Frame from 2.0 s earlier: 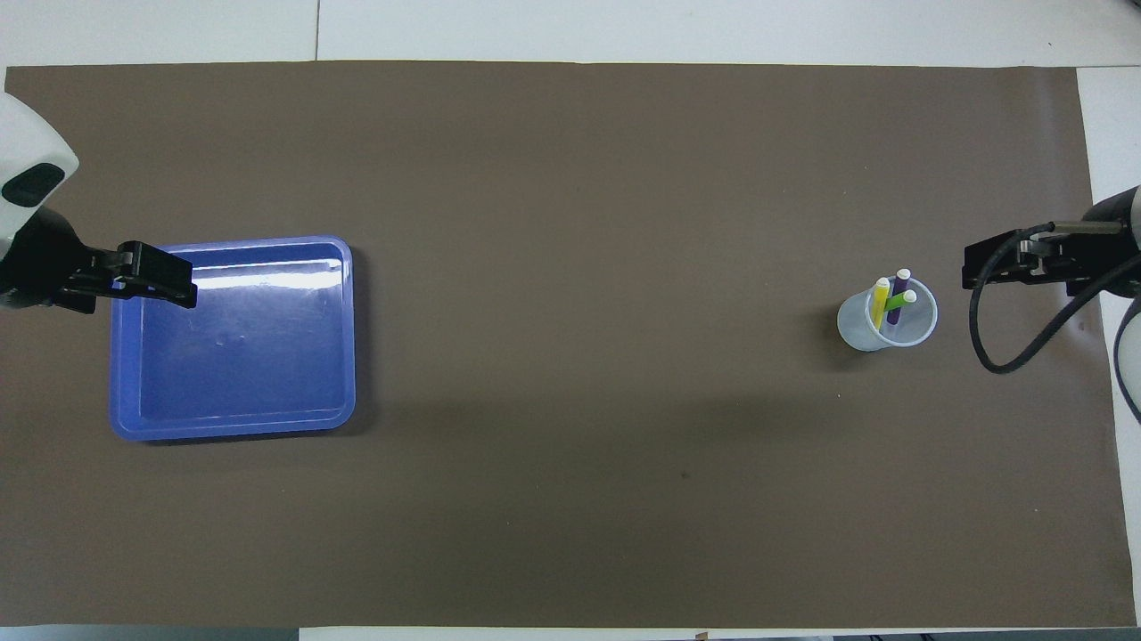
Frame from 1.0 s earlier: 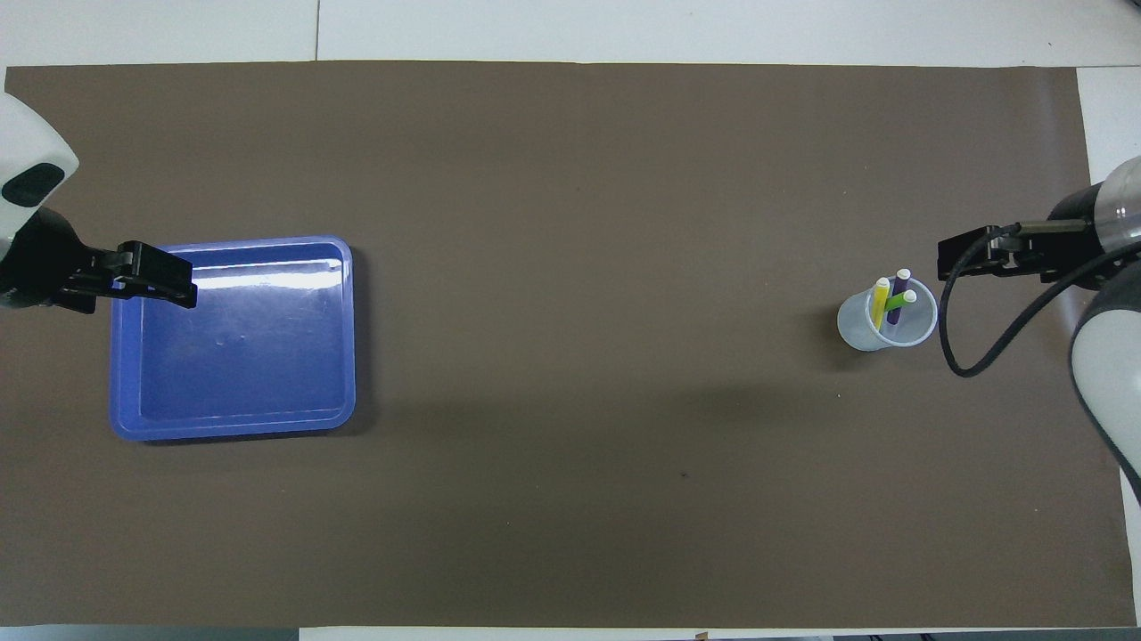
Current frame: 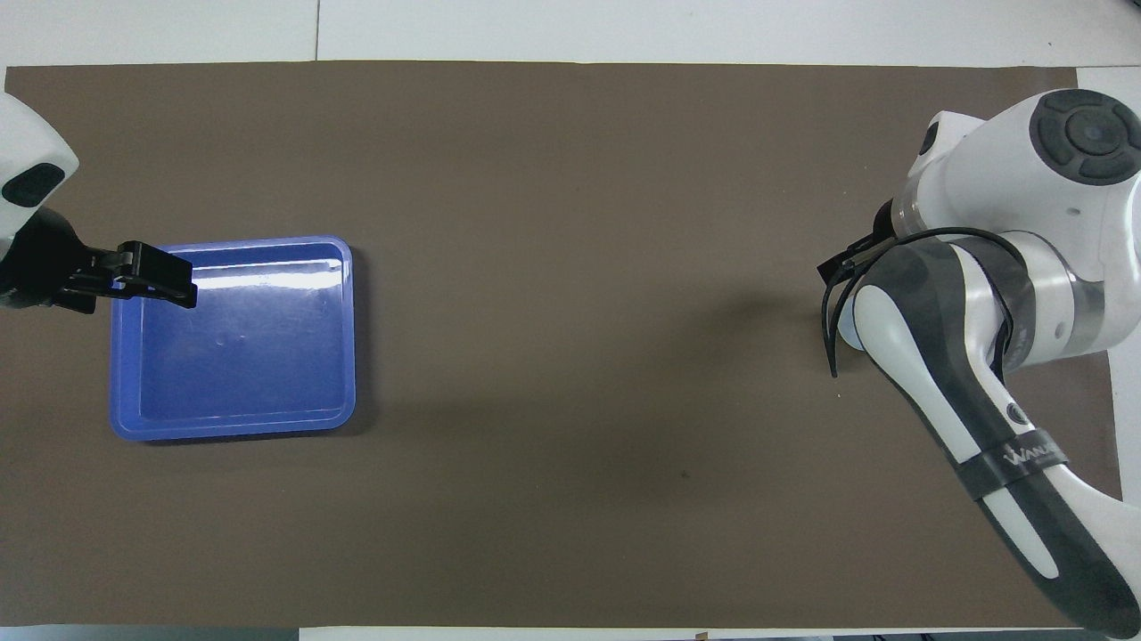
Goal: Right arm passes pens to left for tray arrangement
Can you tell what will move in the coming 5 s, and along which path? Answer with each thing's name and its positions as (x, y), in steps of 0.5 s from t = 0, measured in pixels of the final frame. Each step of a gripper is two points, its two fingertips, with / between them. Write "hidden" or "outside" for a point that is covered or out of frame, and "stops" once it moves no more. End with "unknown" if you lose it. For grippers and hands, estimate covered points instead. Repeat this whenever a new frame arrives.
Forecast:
yellow pen: hidden hidden hidden (879, 306) (879, 306) (889, 307) (905, 304) (877, 293) (707, 280) (562, 272) (459, 290)
robot's left gripper: (187, 296)/(92, 302) (187, 296)/(92, 302) (187, 296)/(92, 302) (187, 296)/(92, 302) (187, 296)/(92, 302) (187, 296)/(92, 302) (187, 296)/(92, 302) (187, 296)/(92, 303) (178, 301)/(85, 310) (198, 262)/(119, 313) (239, 217)/(204, 308)
robot's right gripper: (887, 242)/(831, 271) (892, 258)/(847, 285) (891, 268)/(852, 291) (887, 274)/(855, 292) (885, 279)/(858, 294) (881, 285)/(870, 291) (913, 265)/(901, 271) (909, 257)/(894, 258) (752, 256)/(741, 246) (605, 256)/(597, 242) (512, 283)/(504, 267)

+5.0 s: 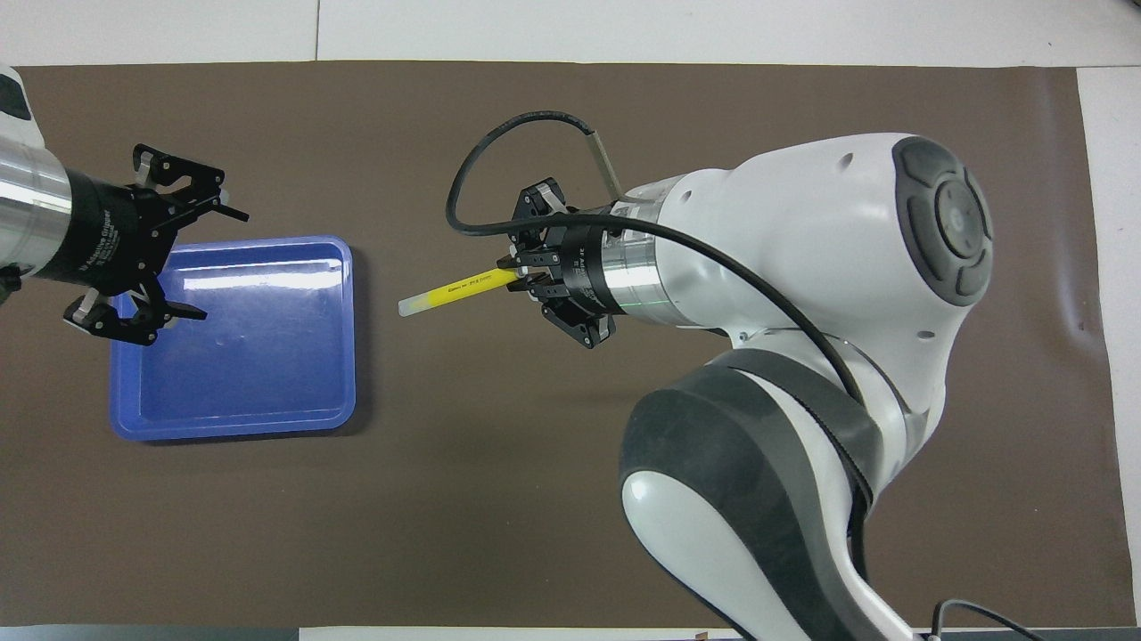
yellow pen: (460, 288) (448, 317) (448, 319) (448, 319) (448, 319) (448, 319) (448, 319) (449, 317) (450, 316) (449, 304) (430, 294)
robot's left gripper: (234, 218)/(196, 307) (274, 225)/(281, 323) (344, 265)/(378, 357) (382, 280)/(424, 364) (393, 272)/(436, 354) (395, 277)/(436, 354) (407, 284)/(438, 344) (427, 307)/(439, 330) (430, 313)/(438, 330) (422, 307)/(430, 323) (403, 293)/(410, 310)
robot's right gripper: (514, 280)/(507, 264) (501, 306)/(494, 290) (501, 309)/(494, 293) (501, 309)/(493, 293) (501, 309)/(493, 293) (501, 309)/(493, 293) (500, 309)/(492, 294) (500, 307)/(492, 291) (501, 306)/(493, 290) (537, 339)/(501, 270) (705, 328)/(640, 261)

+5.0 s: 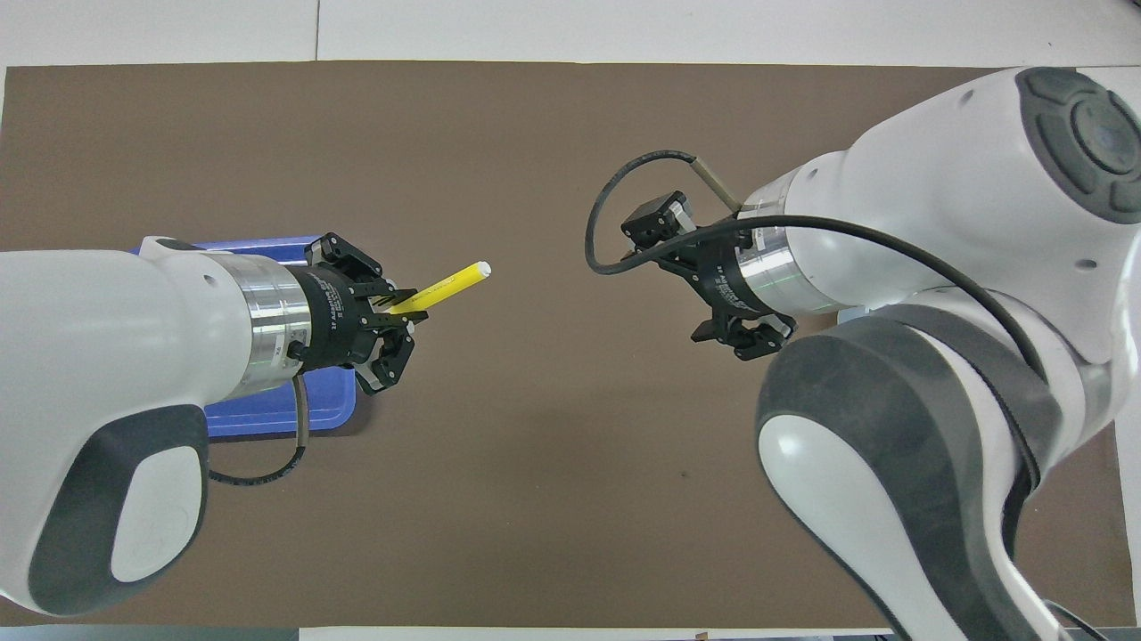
yellow pen: (435, 294) (365, 300) (317, 317) (269, 335) (276, 325) (283, 319) (290, 320) stops
robot's left gripper: (407, 295)/(414, 312) (345, 289)/(345, 307) (298, 304)/(290, 316) (273, 308)/(262, 313) (282, 301)/(270, 303) (292, 300)/(281, 302) (307, 300)/(269, 305) (312, 297)/(254, 305) (293, 286)/(231, 295) (272, 270)/(206, 287) (248, 263)/(182, 293)
robot's right gripper: (695, 329)/(632, 260) (814, 301)/(736, 258) (968, 253)/(883, 234) (1093, 244)/(997, 242) (1080, 260)/(981, 265) (1061, 259)/(961, 265) (1066, 271)/(966, 275) (1066, 266)/(965, 251) (1000, 258)/(917, 219) (929, 272)/(871, 224) (896, 305)/(857, 265)

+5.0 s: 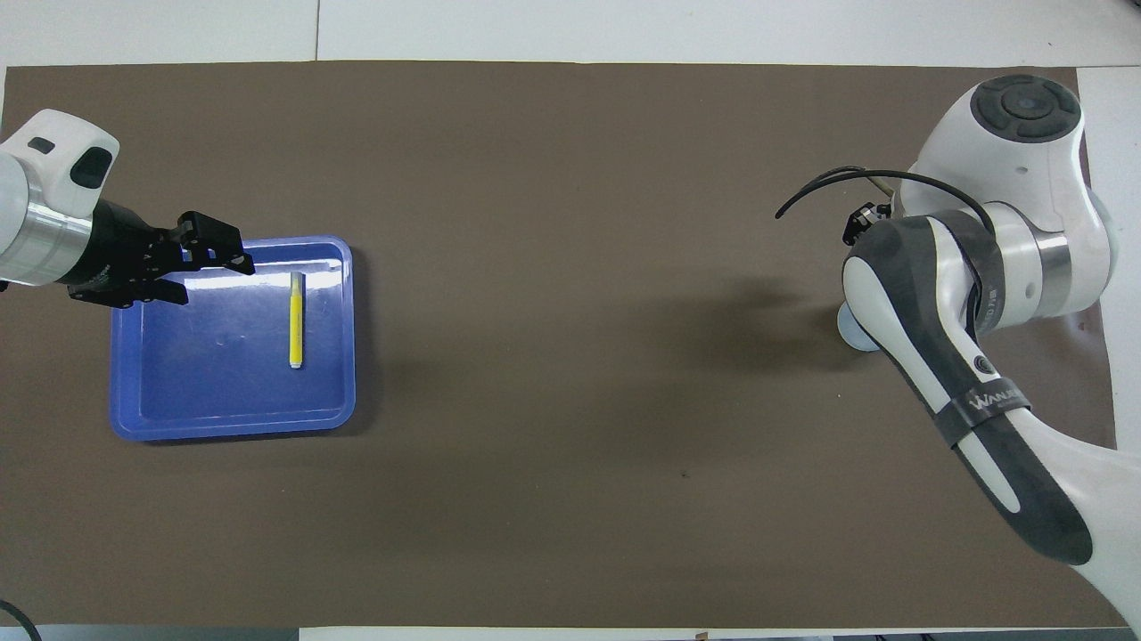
green pen: hidden hidden hidden hidden (886, 303) (908, 307) (847, 281) (667, 261) (525, 277) (478, 301) (449, 322)
robot's left gripper: (247, 264)/(183, 293) (219, 283)/(214, 285) (232, 274)/(198, 292) (240, 265)/(179, 297) (220, 282)/(215, 285) (235, 272)/(194, 293) (246, 258)/(182, 300) (254, 230)/(202, 295) (269, 199)/(256, 298) (348, 209)/(360, 310) (406, 243)/(421, 339)
robot's right gripper: (896, 306)/(857, 266) (896, 304)/(864, 269) (902, 302)/(870, 267) (899, 296)/(880, 275) (904, 290)/(895, 279) (950, 290)/(938, 278) (899, 268)/(889, 253) (705, 253)/(702, 234) (568, 276)/(568, 256) (499, 321)/(500, 301) (492, 327)/(492, 307)

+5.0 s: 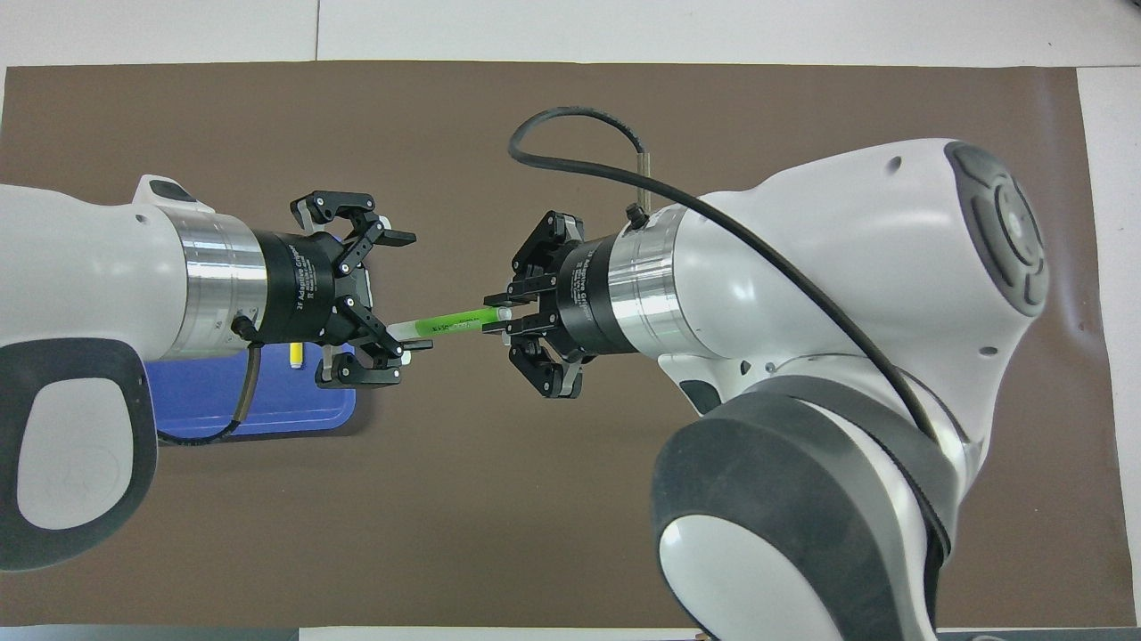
green pen: (449, 322) (449, 322) (449, 316) (449, 310) (451, 305) (437, 292) (345, 286) (250, 314) (217, 342) (211, 347) (224, 339)
robot's left gripper: (404, 240)/(419, 336) (413, 261)/(427, 346) (425, 283)/(431, 326) (430, 299)/(433, 318) (430, 299)/(433, 317) (420, 288)/(423, 306) (338, 271)/(340, 290) (243, 302)/(238, 318) (204, 332)/(193, 340) (215, 323)/(203, 327) (231, 317)/(219, 319)
robot's right gripper: (492, 327)/(493, 307) (491, 327)/(491, 307) (491, 323)/(491, 303) (491, 315)/(492, 295) (491, 322)/(492, 288) (527, 367)/(520, 263) (692, 363)/(640, 282) (860, 346)/(778, 315) (928, 292)/(846, 303) (922, 262)/(852, 293) (911, 263)/(845, 294)

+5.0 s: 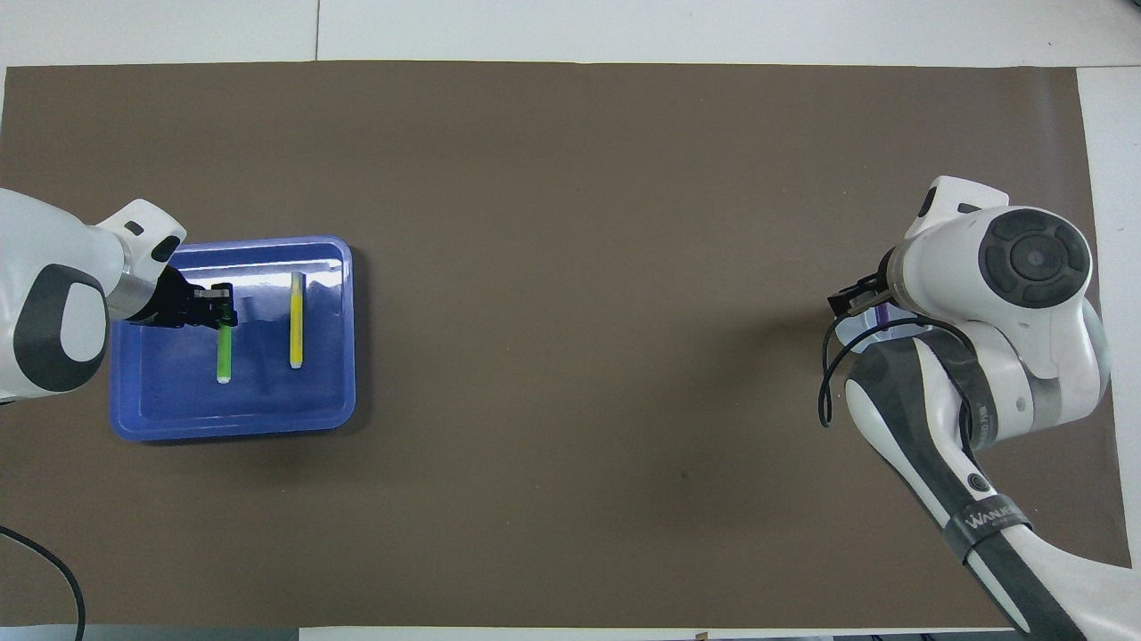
purple pen: (881, 312) (881, 312) (882, 312) (891, 303) (872, 291) (723, 294) (573, 288) (484, 306) (442, 327) (419, 338) (419, 338)
robot's left gripper: (232, 317)/(220, 319) (241, 315)/(209, 322) (248, 311)/(188, 323) (242, 304)/(181, 316) (213, 287)/(196, 292) (227, 285)/(216, 292) (260, 257)/(204, 326) (251, 239)/(225, 340) (335, 269)/(342, 377) (366, 279)/(386, 376) (375, 279)/(396, 372)
robot's right gripper: (910, 264)/(845, 295) (893, 276)/(857, 292) (881, 282)/(869, 288) (916, 266)/(902, 272) (914, 253)/(898, 255) (763, 265)/(751, 257) (626, 267)/(620, 251) (536, 305)/(530, 288) (488, 330)/(483, 313) (479, 333)/(474, 315) (479, 333)/(474, 315)

